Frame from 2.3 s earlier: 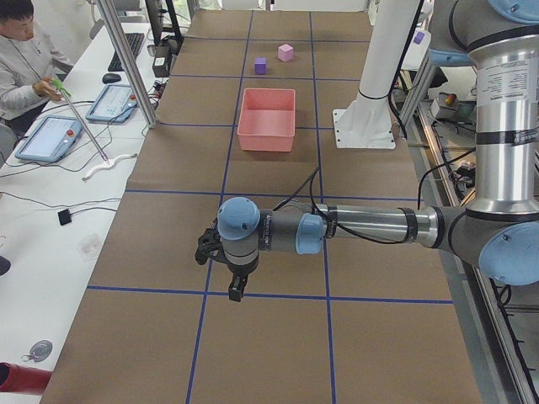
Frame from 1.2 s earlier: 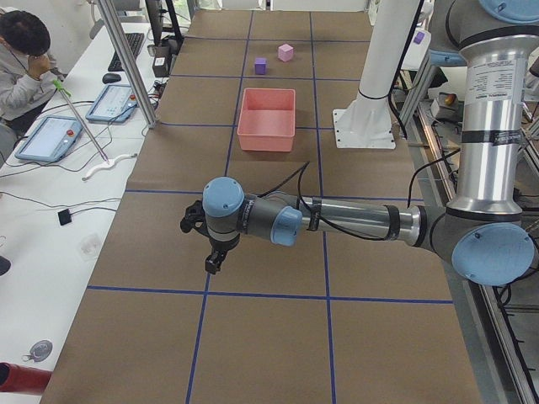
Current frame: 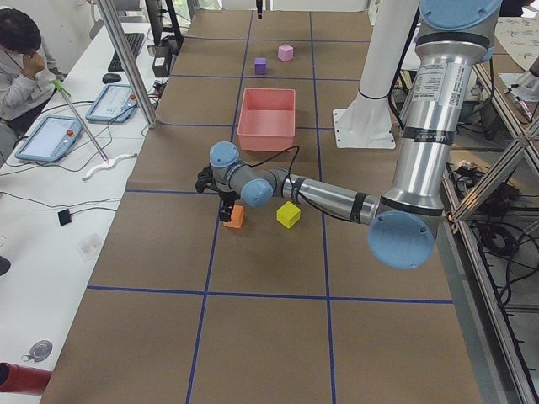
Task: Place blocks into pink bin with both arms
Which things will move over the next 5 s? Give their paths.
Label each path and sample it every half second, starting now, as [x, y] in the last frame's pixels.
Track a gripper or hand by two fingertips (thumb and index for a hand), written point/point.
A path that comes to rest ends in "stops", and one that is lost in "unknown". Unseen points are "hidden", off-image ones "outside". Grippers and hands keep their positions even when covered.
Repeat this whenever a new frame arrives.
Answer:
orange block: [234, 216] [234, 216] [237, 196] [241, 166] [244, 141] hidden hidden hidden hidden [274, 129] [274, 129]
robot's left gripper: [229, 220]/[237, 200] [231, 222]/[238, 203] [234, 222]/[240, 206] [234, 191]/[239, 180] [253, 136]/[255, 125] [267, 123]/[268, 109] [263, 148]/[267, 130] [265, 184]/[275, 167] [271, 208]/[285, 193] [276, 215]/[290, 200] [280, 221]/[293, 206]

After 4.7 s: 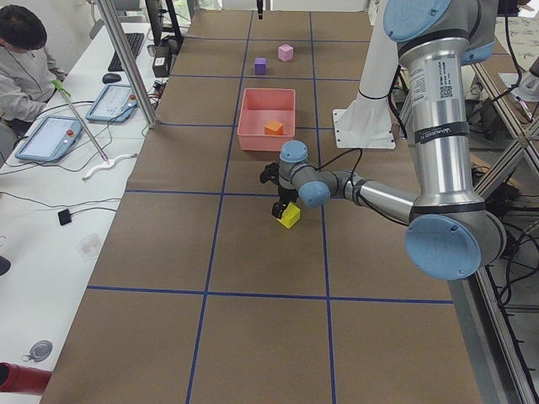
yellow block: [288, 215] [288, 207] [287, 194] [280, 145] [274, 109] [273, 120] [273, 131] [273, 136] stops
robot's left gripper: [279, 218]/[293, 203] [280, 223]/[293, 209] [279, 199]/[288, 189] [269, 141]/[275, 131] [269, 116]/[272, 105] [260, 125]/[267, 109] [247, 158]/[259, 142] [244, 165]/[257, 149] stops
robot's right gripper: [261, 19]/[261, 11] [261, 19]/[261, 11] [261, 19]/[261, 11] [261, 19]/[261, 11] [260, 19]/[259, 12] [259, 25]/[258, 18] [260, 41]/[260, 35] [261, 57]/[262, 50] [260, 68]/[261, 59] [261, 72]/[262, 63] [258, 73]/[259, 68]

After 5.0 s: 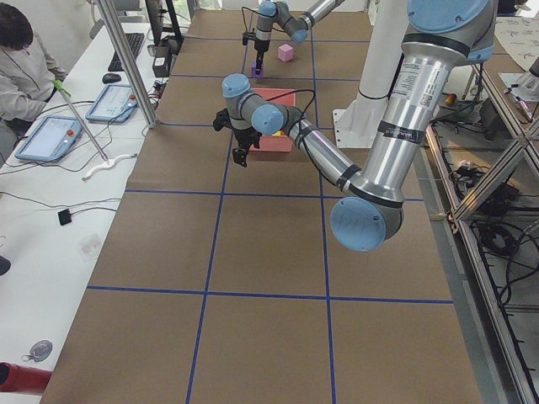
robot's right gripper: [258, 73]/[259, 68] [251, 75]/[254, 72] [255, 79]/[261, 78] [259, 77]/[265, 70] [267, 61]/[268, 51] [276, 49]/[272, 39] [284, 48]/[277, 40] [289, 49]/[281, 41] stops

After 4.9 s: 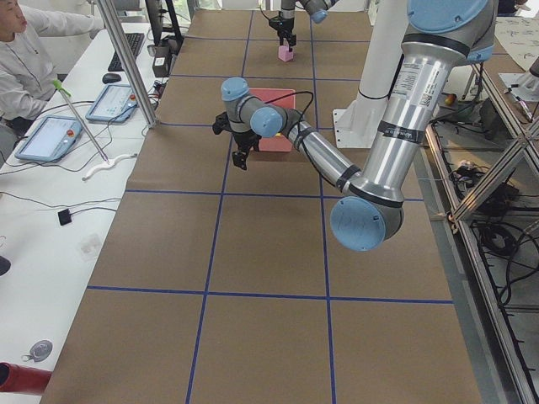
pink block: [286, 53] [286, 53] [285, 53] [279, 57] [260, 61] hidden hidden hidden hidden [259, 133] [259, 133]
hand (person's right) on the left: outside outside [47, 51]/[52, 49] [24, 19]/[23, 7] [22, 19]/[20, 8] [20, 24]/[19, 13] [19, 28]/[18, 18] outside outside outside outside
robot's left gripper: [244, 169]/[256, 152] [244, 170]/[256, 153] [244, 170]/[256, 153] [244, 170]/[256, 153] [245, 170]/[256, 154] [244, 172]/[256, 155] [244, 172]/[256, 155] [243, 172]/[255, 155] [230, 185]/[243, 167] [212, 225]/[229, 205] [216, 282]/[231, 256]
robot's right gripper: [291, 51]/[282, 45] [290, 52]/[282, 46] [289, 54]/[282, 48] [282, 59]/[277, 56] [259, 61]/[260, 61] [256, 72]/[260, 73] [264, 68]/[270, 64] [262, 56]/[264, 46] [257, 24]/[254, 16] [263, 6]/outside [268, 5]/outside

